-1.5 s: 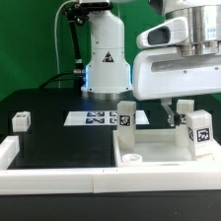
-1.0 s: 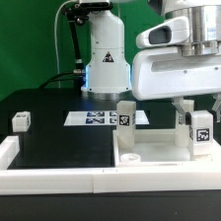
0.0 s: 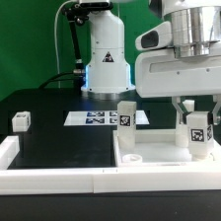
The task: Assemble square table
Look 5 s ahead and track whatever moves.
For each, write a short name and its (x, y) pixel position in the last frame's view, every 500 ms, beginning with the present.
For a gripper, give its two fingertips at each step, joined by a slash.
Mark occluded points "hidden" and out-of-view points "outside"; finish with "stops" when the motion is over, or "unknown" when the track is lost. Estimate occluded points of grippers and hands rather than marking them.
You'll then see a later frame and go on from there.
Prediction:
gripper: (192, 124)/(210, 124) (195, 123)/(208, 125) (190, 122)/(214, 125) (183, 123)/outside (182, 124)/outside (180, 126)/(219, 122) (186, 125)/(213, 123) (190, 125)/(209, 123) (192, 124)/(212, 124) (196, 123)/(213, 125) (195, 123)/(215, 125)

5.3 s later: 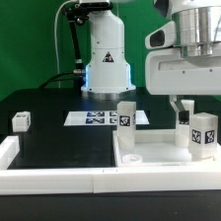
gripper: (189, 122)/outside (185, 124)/outside (185, 125)/outside (185, 126)/outside (195, 125)/(212, 123) (194, 125)/(213, 124) (196, 124)/(214, 125) (200, 123)/(214, 125) (190, 122)/outside (187, 123)/outside (183, 125)/outside

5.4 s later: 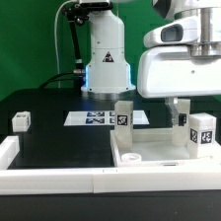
gripper: (183, 125)/outside (192, 125)/(215, 124) (195, 125)/(212, 124) (192, 124)/(212, 125) (193, 123)/(209, 125) (193, 123)/(207, 125) (185, 122)/(219, 126) (185, 124)/outside (183, 125)/outside (183, 125)/(219, 123) (189, 125)/(210, 124)

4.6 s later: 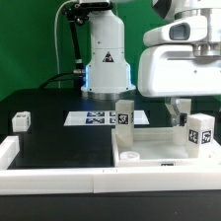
gripper: (183, 125)/(218, 123) (192, 125)/(208, 124) (191, 124)/(209, 124) (193, 123)/(212, 124) (193, 123)/(210, 124) (192, 123)/(205, 125) (187, 122)/(213, 126) (185, 123)/outside (183, 125)/outside (180, 127)/(219, 125) (188, 127)/(209, 126)

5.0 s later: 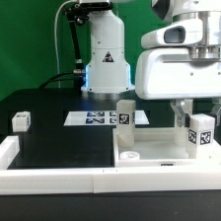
white table leg: (200, 136) (196, 136) (193, 136) (184, 135) (180, 135) stops
white square tabletop: (166, 150) (163, 149) (159, 148) (151, 147) (148, 146) stops
white table leg: (126, 123) (126, 121) (127, 120) stops
gripper: (188, 127)/(209, 126) (190, 127)/(207, 126) (192, 126)/(211, 126) (177, 124)/(195, 127) (169, 120)/(202, 125) (154, 106)/(194, 108) (122, 100)/(162, 102) (116, 101)/(156, 103) (66, 105)/(104, 107) (46, 105)/(82, 107) (17, 108)/(50, 112)

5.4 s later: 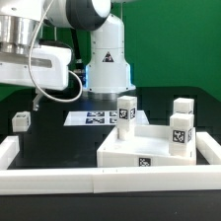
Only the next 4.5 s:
gripper: outside/(27, 110) outside/(21, 105) outside/(19, 101) outside/(20, 104) outside/(27, 108) (4, 114)/(33, 111) (9, 120)/(38, 118) (11, 122)/(40, 119) (6, 122)/(35, 119) (5, 120)/(34, 117)

